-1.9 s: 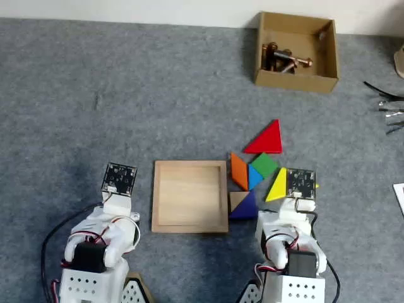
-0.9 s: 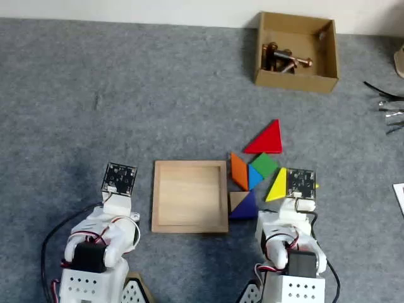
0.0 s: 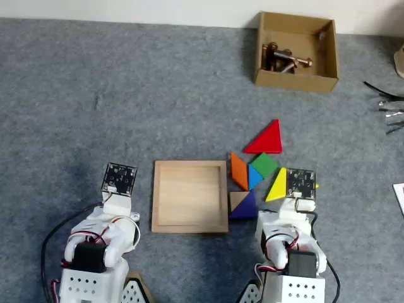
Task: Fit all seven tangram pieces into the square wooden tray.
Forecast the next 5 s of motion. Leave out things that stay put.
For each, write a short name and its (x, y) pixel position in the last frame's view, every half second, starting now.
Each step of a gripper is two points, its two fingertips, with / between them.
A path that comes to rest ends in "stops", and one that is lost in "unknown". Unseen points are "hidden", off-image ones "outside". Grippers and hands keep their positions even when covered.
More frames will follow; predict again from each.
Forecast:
large yellow triangle: (289, 184) (289, 184) (289, 184) (289, 184) (289, 184) (289, 184) (289, 184) (289, 184) (287, 181) (286, 177) (284, 175)
right gripper: (280, 226)/(287, 227) (280, 226)/(287, 227) (283, 224)/(289, 225) (298, 218)/(304, 220) (311, 220)/(317, 221) (322, 211)/(328, 212) (325, 186)/(331, 186) (304, 171)/(310, 171) (297, 170)/(303, 169) (289, 168)/(295, 167) (284, 167)/(291, 165)

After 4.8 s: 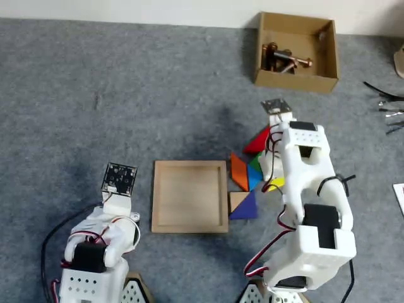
large yellow triangle: (285, 175) (283, 174) (277, 170) stops
green square: (263, 164) (259, 163) (249, 158) stops
right gripper: (285, 167)/(291, 166) (283, 166)/(290, 163) (278, 163)/(284, 160) stops

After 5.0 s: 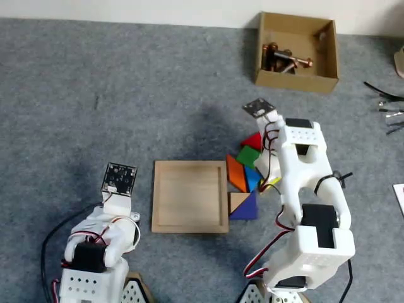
large yellow triangle: (277, 170) (276, 170) (275, 170) (276, 170) (278, 171) (279, 173) (280, 175) (288, 177) stops
small blue triangle: (252, 179) (252, 179) (252, 179) (252, 179) (252, 180) (252, 183) (253, 189) stops
right gripper: (278, 161)/(284, 158) (279, 157)/(285, 156) (277, 152)/(286, 154) (269, 148)/(284, 153) (261, 159)/(289, 167) (260, 169)/(293, 170) (261, 178)/(297, 174) (273, 184)/(309, 172) (280, 177)/(312, 169) (274, 170)/(305, 167) (263, 166)/(296, 167)

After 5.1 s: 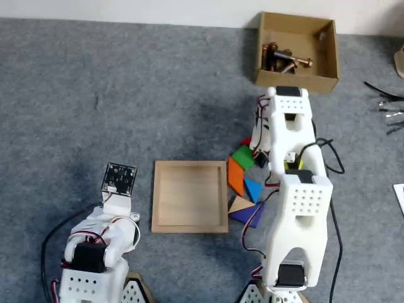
large yellow triangle: (290, 176) (284, 176) (282, 175) (281, 176) (278, 176) (276, 174) (267, 168) (244, 167) (221, 177) (198, 183) (189, 198)
right gripper: (261, 165)/(295, 167) (266, 168)/(296, 167) (268, 169)/(295, 168) (269, 169)/(292, 169) (271, 170)/(286, 171) (272, 168)/(282, 169) (262, 161)/(272, 162) (239, 160)/(249, 161) (215, 173)/(226, 172) (191, 182)/(202, 178) (182, 196)/(192, 192)

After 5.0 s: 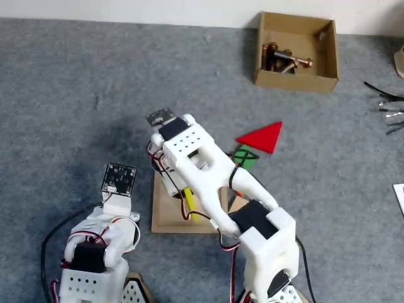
large yellow triangle: (189, 198) (187, 199) (173, 197) (168, 201) (170, 202) (170, 202) (173, 201) (178, 199) (177, 198) (178, 198) (183, 198)
right gripper: (182, 196)/(192, 192) (181, 196)/(191, 194) (168, 192)/(178, 191) (163, 195)/(172, 194) (164, 196)/(177, 194) (165, 197)/(183, 193) (167, 196)/(189, 191) (172, 190)/(192, 186) (171, 181)/(190, 179) (174, 184)/(192, 181) (180, 183)/(196, 179)

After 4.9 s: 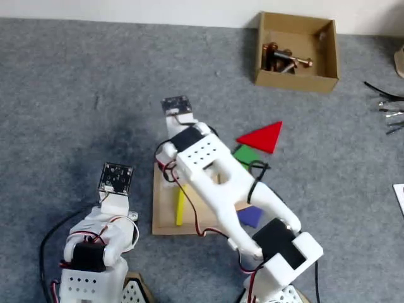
large yellow triangle: (182, 198) (186, 197) (190, 197) (192, 196) (192, 196) (191, 196) (189, 197) (184, 198) (176, 199) (173, 199) (170, 199)
right gripper: (179, 182)/(195, 179) (186, 184)/(201, 180) (193, 186)/(207, 182) (198, 188)/(210, 183) (203, 193)/(212, 187) (202, 194)/(211, 188) (200, 195)/(209, 189) (195, 197)/(204, 190) (187, 198)/(195, 191) (183, 198)/(192, 191) (180, 199)/(188, 191)

